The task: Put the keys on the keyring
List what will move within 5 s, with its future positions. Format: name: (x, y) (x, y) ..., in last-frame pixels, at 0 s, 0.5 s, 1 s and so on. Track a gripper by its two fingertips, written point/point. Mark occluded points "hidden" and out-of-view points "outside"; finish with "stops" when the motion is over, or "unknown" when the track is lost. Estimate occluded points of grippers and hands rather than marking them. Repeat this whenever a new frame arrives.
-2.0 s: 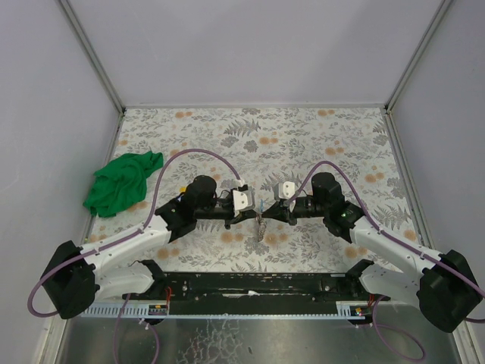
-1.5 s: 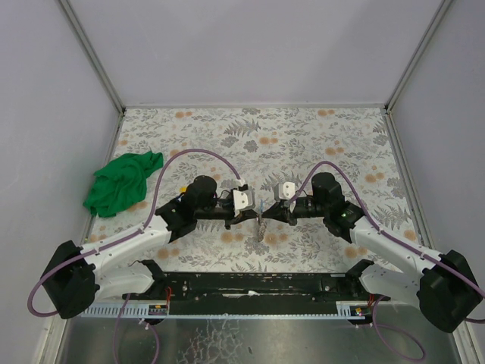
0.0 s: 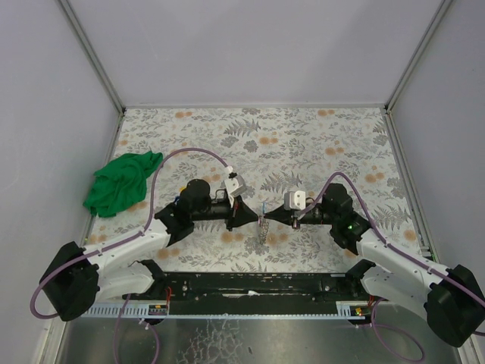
metal keyring with blue handle: (263, 224) (260, 222) (260, 221) (260, 222) (259, 222) (259, 223) (256, 224) (253, 226) stops
robot's left gripper: (259, 217)/(259, 217) (256, 219)/(258, 223) (245, 209)/(249, 219) (253, 206)/(255, 217) (257, 213)/(258, 218) (258, 215)/(258, 216) (259, 214)/(259, 215) (253, 214)/(253, 215) stops
robot's right gripper: (264, 215)/(264, 215) (259, 212)/(259, 212) (260, 211)/(260, 211) (260, 213)/(260, 213) (260, 215)/(260, 215) (260, 215)/(260, 215) (261, 215)/(262, 205) (262, 214)/(262, 205) (260, 213)/(260, 205) (259, 221)/(258, 212) (263, 225)/(262, 223)

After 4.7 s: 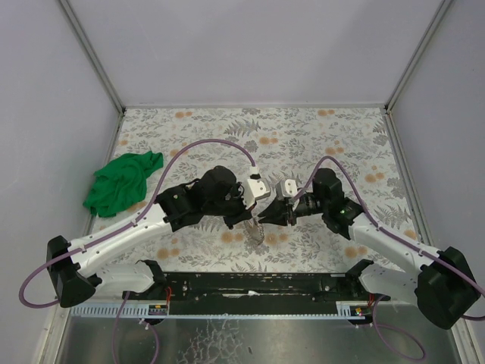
robot's left gripper: (252, 217)/(252, 217) (252, 215)/(252, 216) (254, 218)/(254, 219) (254, 216)/(255, 219) (238, 204)/(243, 211) (244, 201)/(247, 207) (249, 208)/(250, 210) (255, 214)/(255, 216) (245, 206)/(248, 212) (251, 202)/(253, 207) (252, 209)/(254, 214)
robot's right gripper: (258, 221)/(258, 217) (262, 220)/(261, 214) (256, 216)/(256, 211) (255, 215)/(255, 215) (255, 209)/(255, 209) stops

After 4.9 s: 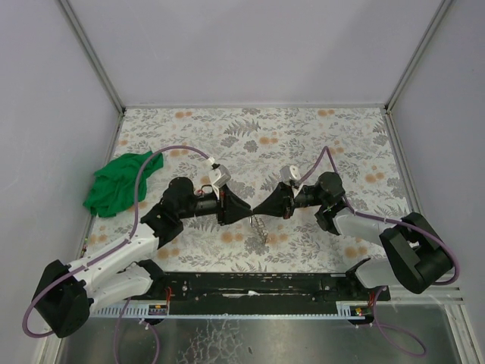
metal keyring with blue handle: (258, 225) (258, 224) (249, 210) (240, 204) (237, 200) (239, 201) (242, 206) (248, 211) (262, 214) (266, 216) (267, 217)
robot's left gripper: (252, 208)/(254, 213) (254, 212)/(254, 212) (243, 201)/(244, 201) (238, 191)/(238, 191) (238, 188)/(238, 188) (240, 190)/(241, 189) (242, 190)/(242, 189) (234, 192)/(238, 187) (242, 189)/(251, 191) (249, 199)/(254, 205) (255, 204)/(259, 211)
robot's right gripper: (253, 210)/(253, 210) (253, 209)/(253, 209) (262, 207)/(262, 198) (246, 217)/(247, 209) (244, 207)/(249, 198) (238, 202)/(243, 196) (244, 198)/(244, 198) (255, 195)/(255, 195) (263, 198)/(263, 198) (262, 200)/(262, 200) (262, 203)/(262, 203)

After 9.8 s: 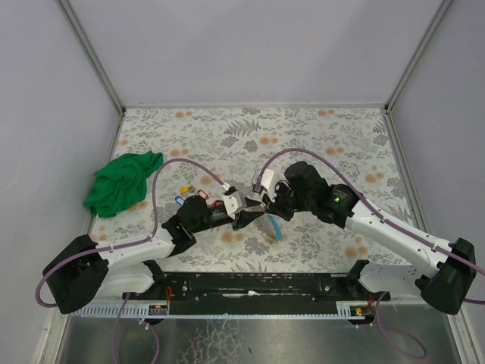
metal keyring with blue handle: (269, 225) (269, 225) (266, 227) (261, 227) (256, 227) (255, 227) (253, 228) (252, 228) (252, 226) (249, 220) (250, 216)
robot's left gripper: (262, 204)/(265, 211) (265, 207)/(266, 210) (265, 209)/(266, 209) (257, 208)/(258, 208) (257, 209)/(257, 209) (256, 209)/(256, 210) (256, 211)/(256, 211) (251, 208)/(251, 209) (241, 201)/(251, 215) (246, 207)/(256, 220) (253, 208)/(253, 209)
robot's right gripper: (267, 209)/(267, 209) (267, 211)/(267, 211) (267, 211)/(267, 211) (268, 211)/(268, 211) (263, 215)/(263, 215) (260, 217)/(260, 217) (258, 220)/(258, 220) (262, 213)/(262, 213) (259, 206)/(259, 206) (256, 203)/(256, 203) (257, 208)/(257, 208)

